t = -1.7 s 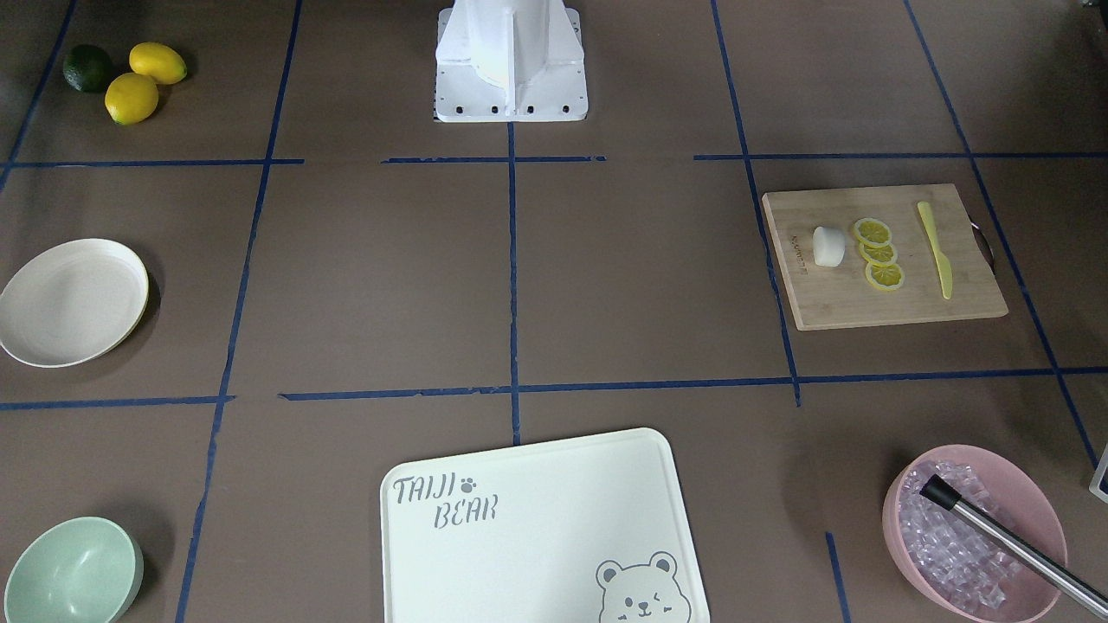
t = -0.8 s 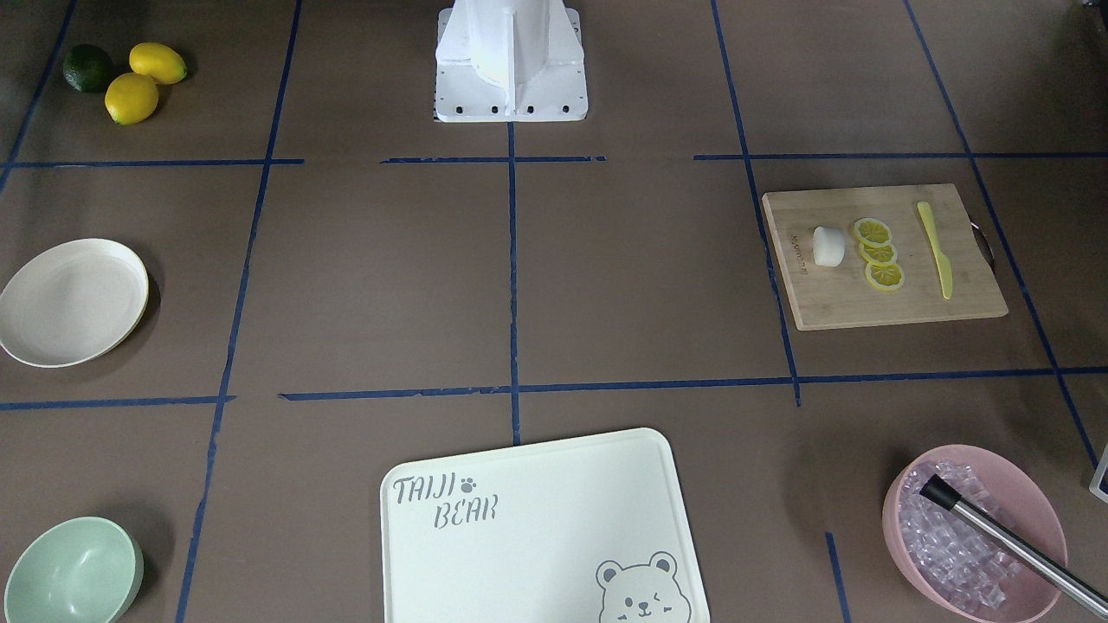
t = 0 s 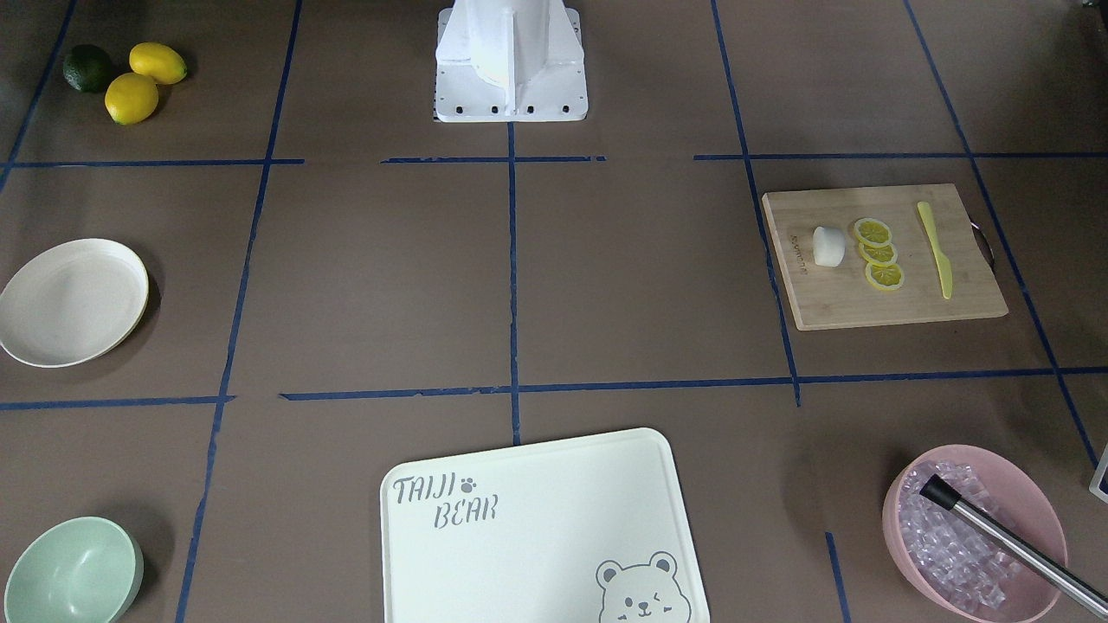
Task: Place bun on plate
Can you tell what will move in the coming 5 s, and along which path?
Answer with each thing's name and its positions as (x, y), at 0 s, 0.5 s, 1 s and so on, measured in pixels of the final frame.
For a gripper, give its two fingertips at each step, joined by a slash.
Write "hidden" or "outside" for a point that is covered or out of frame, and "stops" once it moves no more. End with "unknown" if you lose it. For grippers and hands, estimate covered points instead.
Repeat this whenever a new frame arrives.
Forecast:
white round plate: (73, 303) (73, 303) (73, 303) (73, 303) (73, 303) (73, 303) (73, 303) (93, 312) (115, 321) (170, 331) (271, 341)
robot's right gripper: outside outside outside (14, 289)/outside (36, 292)/outside (35, 295)/outside (22, 297)/(16, 297) (33, 292)/(30, 292) (59, 309)/(57, 309) (81, 311)/(79, 311) (172, 326)/(170, 325)

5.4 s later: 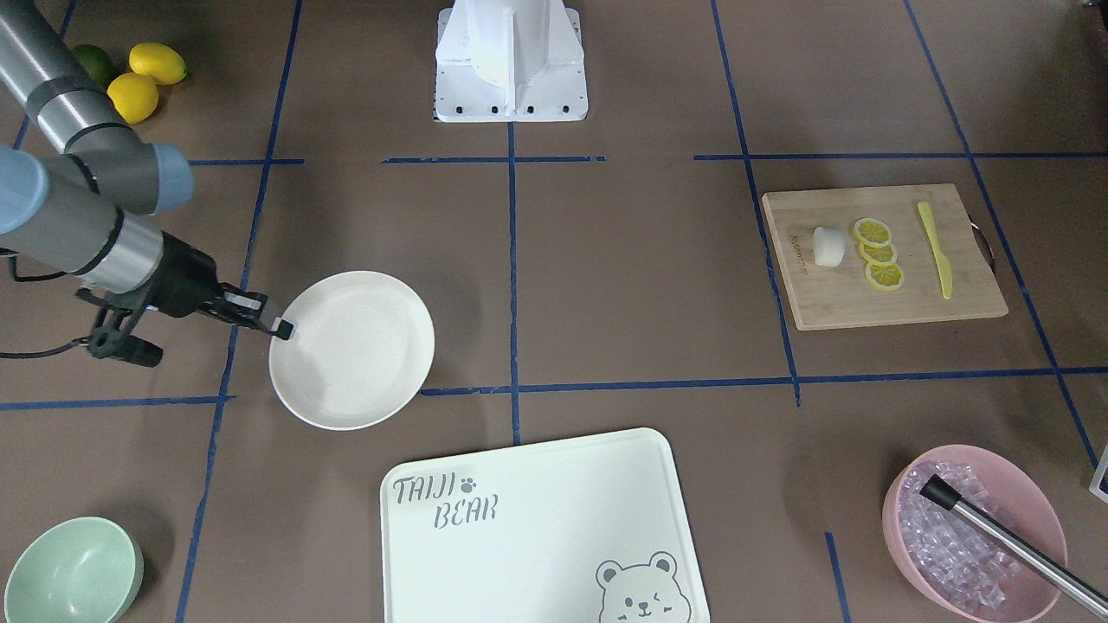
white round plate: (351, 350) (417, 338) (482, 327) (514, 322) stops
small white bun: (828, 246) (828, 246) (828, 246) (828, 246) (828, 246) (828, 246) (828, 246) (827, 246) (824, 247) (791, 246) (685, 242)
robot's left gripper: outside/(1106, 159) outside/(1100, 144) outside/(1100, 143) outside/(1097, 145) (1038, 189)/(980, 180) (904, 223)/(847, 213) (860, 247)/(804, 237) (845, 245)/(794, 237) (828, 245)/(803, 241) (798, 243)/(783, 239) (669, 238)/(654, 235)
robot's right gripper: (284, 332)/(282, 331) (412, 321)/(410, 320) (447, 308)/(445, 308) (458, 302)/(443, 299) (383, 310)/(334, 297) (202, 322)/(149, 313) (114, 319)/(55, 316) stops

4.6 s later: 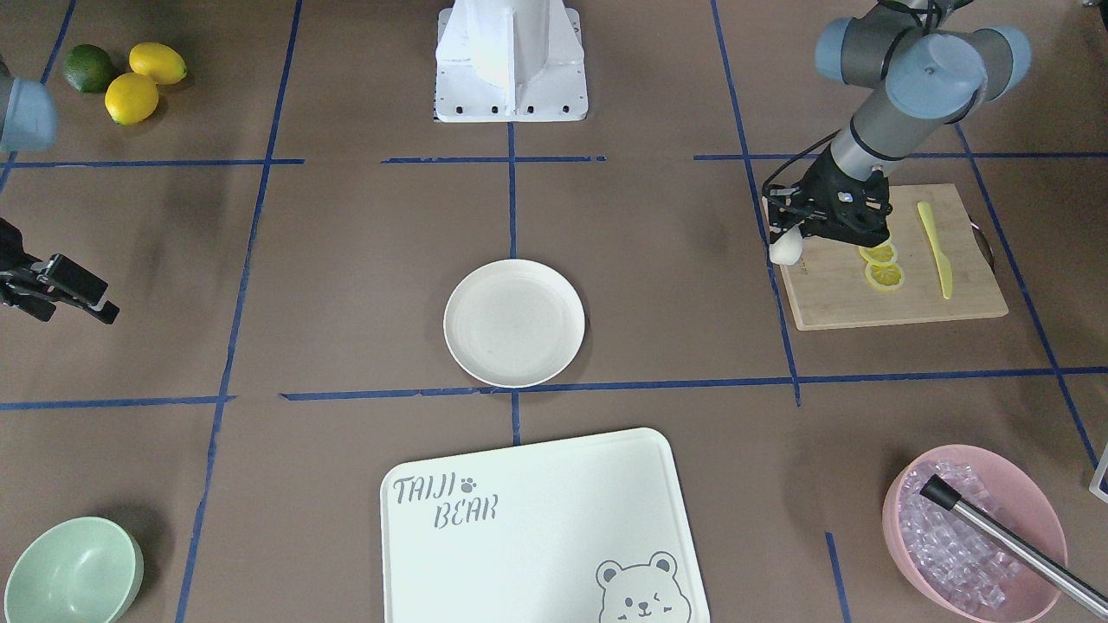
small white bun: (786, 246) (669, 242) (574, 254) (518, 297) (508, 308) stops
robot's left gripper: (787, 243)/(772, 240) (648, 235)/(632, 232) (548, 267)/(531, 266) (519, 298)/(502, 298) (517, 305)/(495, 305) (523, 304)/(489, 303) (534, 303)/(479, 302) (550, 294)/(488, 293) (703, 276)/(636, 267) (967, 268)/(896, 249) outside/(1089, 240)
robot's right gripper: (114, 317)/(55, 314) (115, 315)/(56, 313) (114, 315)/(55, 313) (114, 315)/(55, 313) (114, 315)/(55, 312) (113, 315)/(54, 312) (113, 314)/(55, 312) (113, 315)/(54, 312) (83, 315)/(24, 311) (4, 294)/outside outside

